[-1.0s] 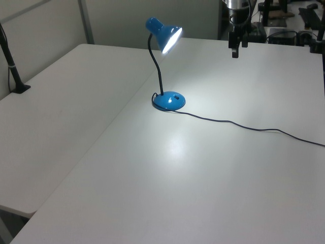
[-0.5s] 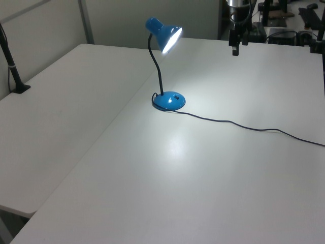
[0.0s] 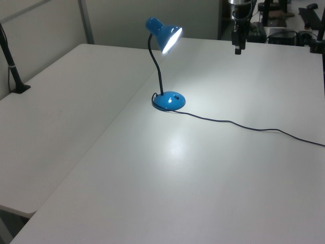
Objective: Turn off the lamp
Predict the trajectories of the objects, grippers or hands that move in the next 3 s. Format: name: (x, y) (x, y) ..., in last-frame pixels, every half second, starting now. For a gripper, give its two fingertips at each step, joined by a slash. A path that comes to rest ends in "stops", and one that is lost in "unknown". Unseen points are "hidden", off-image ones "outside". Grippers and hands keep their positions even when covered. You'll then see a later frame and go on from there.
gripper: (243, 49)/(238, 54) (229, 56)/(229, 56) (200, 74)/(200, 74) (187, 87)/(187, 87) (181, 92)/(181, 92) (179, 99)/(179, 99) (178, 97)/(178, 97)

